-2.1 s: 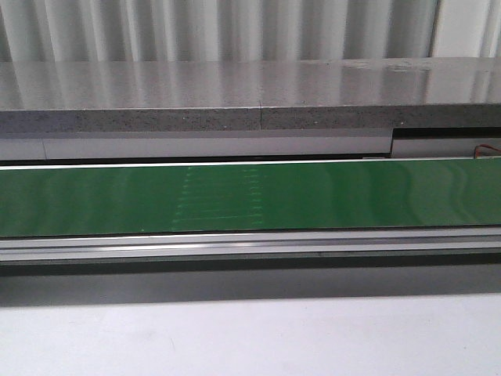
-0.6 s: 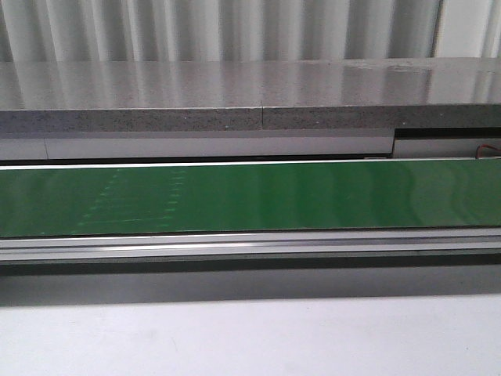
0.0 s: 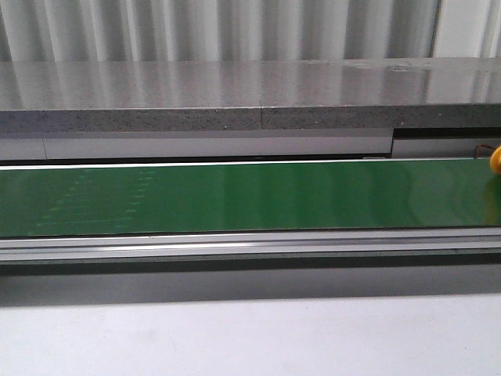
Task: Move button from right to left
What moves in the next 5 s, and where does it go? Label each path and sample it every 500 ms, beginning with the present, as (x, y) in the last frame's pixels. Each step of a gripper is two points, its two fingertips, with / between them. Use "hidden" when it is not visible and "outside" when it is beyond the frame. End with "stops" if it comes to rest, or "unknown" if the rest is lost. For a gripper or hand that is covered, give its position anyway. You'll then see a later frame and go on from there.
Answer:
push button with yellow cap and blue base: (499, 164) (489, 171) (475, 175) (452, 177) (424, 177) (395, 179) (364, 179) (336, 180) (306, 180) (277, 181) (249, 182)

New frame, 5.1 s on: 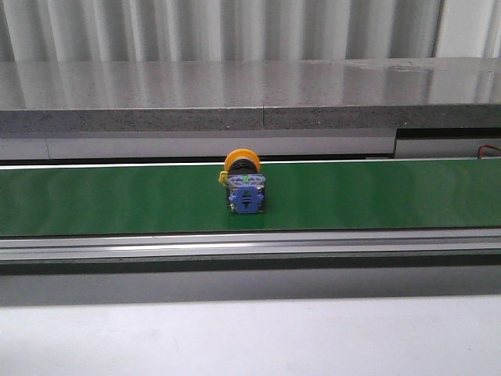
push button with yellow cap and blue base: (243, 182) (214, 183) (183, 183) (151, 185) (108, 148) (2, 61) hidden hidden hidden hidden hidden
robot's left gripper: outside (47, 134)/(121, 118) (132, 171)/(196, 169) (137, 213)/(187, 217) (110, 185)/(136, 190) outside outside outside outside outside outside

